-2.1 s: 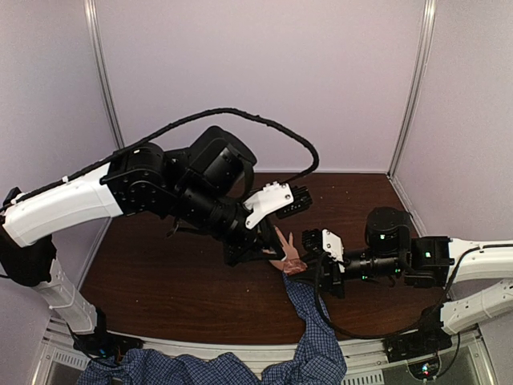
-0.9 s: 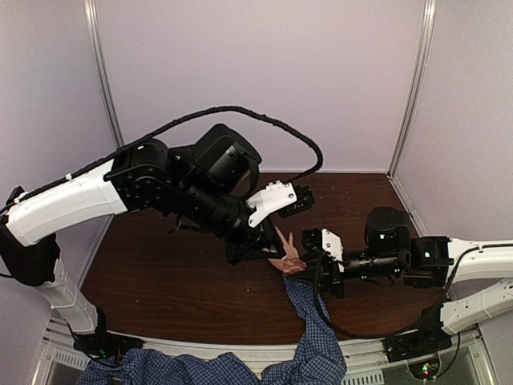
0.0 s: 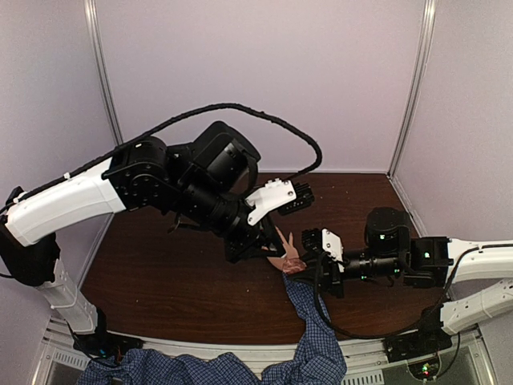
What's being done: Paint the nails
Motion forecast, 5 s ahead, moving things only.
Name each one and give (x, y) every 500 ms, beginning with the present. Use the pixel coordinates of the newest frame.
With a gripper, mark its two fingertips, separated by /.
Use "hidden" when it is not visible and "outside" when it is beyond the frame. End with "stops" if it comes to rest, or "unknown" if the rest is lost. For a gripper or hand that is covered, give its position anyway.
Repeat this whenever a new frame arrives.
white nail polish brush cap: (279, 251) (278, 250) (277, 249) (277, 250) (277, 250) (279, 253) (281, 255) (282, 257) (283, 259) (285, 260) (285, 263)
robot's left gripper: (280, 247)/(282, 253) (280, 245)/(282, 251) (278, 245)/(280, 251) (279, 246)/(280, 252) (279, 247)/(281, 253) (280, 249)/(281, 255) (282, 252)/(283, 258) (283, 253)/(284, 259) (284, 255)/(286, 261) (287, 259)/(288, 264) (288, 262)/(289, 267)

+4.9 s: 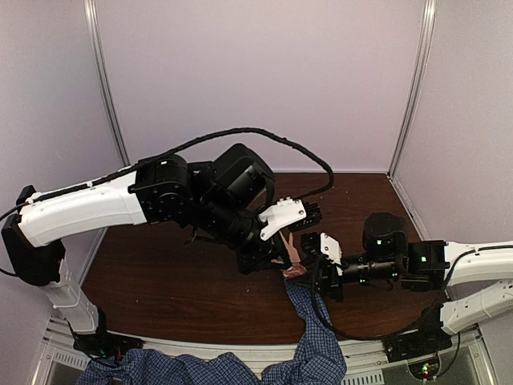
pink nail polish bottle: (294, 271) (294, 272) (293, 274) (292, 268) (294, 255) (297, 239) (298, 233) (297, 235) (297, 239) (298, 243) (300, 244)
white nail polish brush cap: (285, 263) (285, 264) (285, 265) (283, 259) (285, 245) (290, 228) (291, 222) (290, 224) (291, 228) (294, 230) (296, 230)
robot's left gripper: (287, 261)/(289, 266) (287, 262)/(289, 268) (287, 262)/(288, 268) (287, 254)/(287, 278) (259, 218)/(267, 251) (268, 207)/(284, 223) (279, 210)/(293, 219) (289, 212)/(294, 215) (292, 217)/(296, 220) (298, 219)/(301, 223) (294, 224)/(296, 235)
robot's right gripper: (287, 282)/(288, 273) (287, 283)/(288, 274) (287, 284)/(287, 275) (284, 278)/(284, 269) (283, 264)/(285, 255) (290, 243)/(294, 236) (290, 243)/(294, 236) (289, 244)/(293, 237) (289, 249)/(293, 242) (289, 253)/(292, 245) (291, 258)/(291, 249)

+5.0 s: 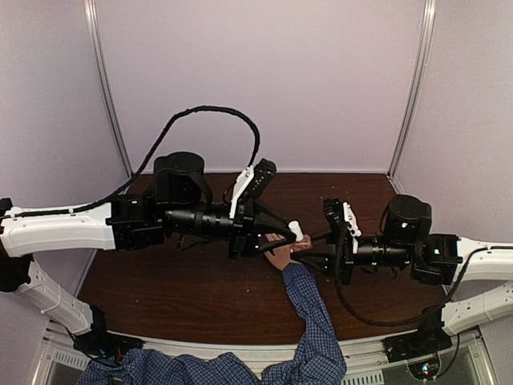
pink nail polish bottle: (301, 244) (298, 256) (295, 263) (293, 267) (290, 268) (290, 272) (290, 284) (285, 287) (294, 244) (299, 228) (299, 227)
white nail polish brush cap: (296, 230) (289, 246) (286, 254) (283, 258) (281, 258) (282, 262) (279, 275) (275, 278) (287, 233) (291, 216) (292, 215)
robot's left gripper: (291, 225)/(294, 237) (263, 214)/(268, 231) (267, 247)/(272, 258) (271, 251)/(274, 260) (276, 257)/(279, 265) (278, 261)/(279, 266) (276, 274)/(275, 280) (273, 273)/(269, 286) (259, 226)/(265, 252) (276, 215)/(289, 226) (285, 212)/(293, 217)
robot's right gripper: (291, 256)/(292, 247) (291, 266)/(293, 257) (290, 274)/(291, 265) (288, 279)/(288, 270) (286, 279)/(286, 270) (285, 283)/(285, 275) (287, 297)/(284, 288) (282, 304)/(279, 296) (287, 258)/(288, 250) (291, 237)/(294, 230) (288, 239)/(292, 232)

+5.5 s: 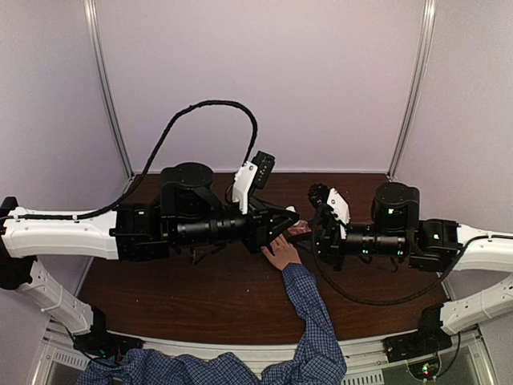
pink nail polish bottle: (299, 228) (305, 237) (302, 237) (295, 231) (290, 225) (287, 226) (286, 227) (289, 240) (290, 250) (285, 233) (282, 225)
white nail polish brush cap: (293, 215) (306, 223) (304, 223) (295, 218) (287, 213) (284, 214) (284, 214) (290, 226) (290, 235) (282, 221) (278, 213)
robot's left gripper: (293, 215)/(297, 218) (309, 224)/(311, 229) (309, 235)/(307, 241) (273, 211)/(277, 226) (273, 203)/(284, 213) (280, 205)/(288, 211) (283, 209)/(287, 212) (291, 223)/(293, 227) (295, 236)/(294, 241) (260, 198)/(267, 211) (270, 209)/(281, 218)
robot's right gripper: (289, 240)/(292, 233) (292, 253)/(292, 244) (291, 266)/(289, 256) (284, 241)/(285, 233) (280, 232)/(285, 225) (279, 234)/(283, 227) (277, 235)/(281, 228) (281, 253)/(282, 245) (283, 272)/(281, 262) (274, 241)/(276, 233) (275, 234)/(279, 227)

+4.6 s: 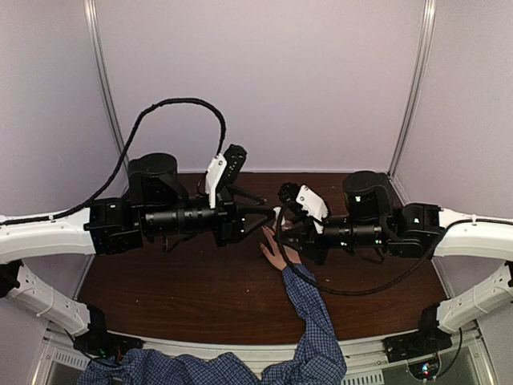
pink nail polish bottle: (283, 227) (282, 225) (280, 227) (284, 232) (285, 251) (285, 253) (281, 228) (287, 224) stops
white nail polish brush cap: (279, 215) (278, 213) (276, 215) (281, 220) (285, 237) (285, 238) (281, 215) (282, 212) stops
robot's left gripper: (265, 202)/(274, 214) (271, 207)/(281, 216) (276, 207)/(281, 211) (281, 209)/(284, 213) (292, 232)/(292, 237) (293, 230)/(291, 243) (264, 196)/(272, 208) (258, 194)/(270, 203) (267, 201)/(278, 211) (281, 203)/(288, 209) (285, 207)/(288, 211)
robot's right gripper: (274, 238)/(278, 231) (275, 233)/(279, 226) (273, 236)/(277, 229) (273, 241)/(276, 233) (276, 265)/(275, 256) (277, 268)/(275, 259) (275, 237)/(278, 229) (278, 233)/(282, 226) (280, 229)/(285, 222) (278, 229)/(283, 223) (277, 233)/(281, 226)

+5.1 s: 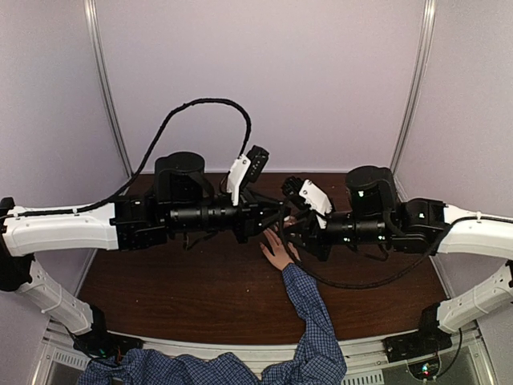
pink nail polish bottle: (289, 223) (290, 237) (287, 239) (287, 223) (288, 216) (287, 218) (286, 220) (288, 239) (281, 227) (285, 214) (287, 215)
white nail polish brush cap: (285, 212) (289, 224) (287, 225) (285, 211) (284, 205) (284, 206) (284, 208) (288, 226) (281, 214) (282, 202) (284, 201)
robot's left gripper: (286, 208)/(289, 212) (297, 225)/(297, 230) (289, 210)/(290, 227) (253, 187)/(263, 198) (272, 199)/(281, 209) (283, 200)/(288, 204) (287, 202)/(289, 206) (294, 220)/(294, 226) (272, 194)/(276, 210) (270, 193)/(280, 203) (280, 195)/(290, 201)
robot's right gripper: (277, 234)/(281, 227) (283, 256)/(282, 247) (276, 253)/(276, 244) (280, 228)/(283, 220) (279, 227)/(283, 221) (277, 226)/(282, 220) (277, 232)/(280, 224) (278, 256)/(277, 247) (272, 241)/(273, 232) (277, 223)/(281, 216) (280, 221)/(285, 215)

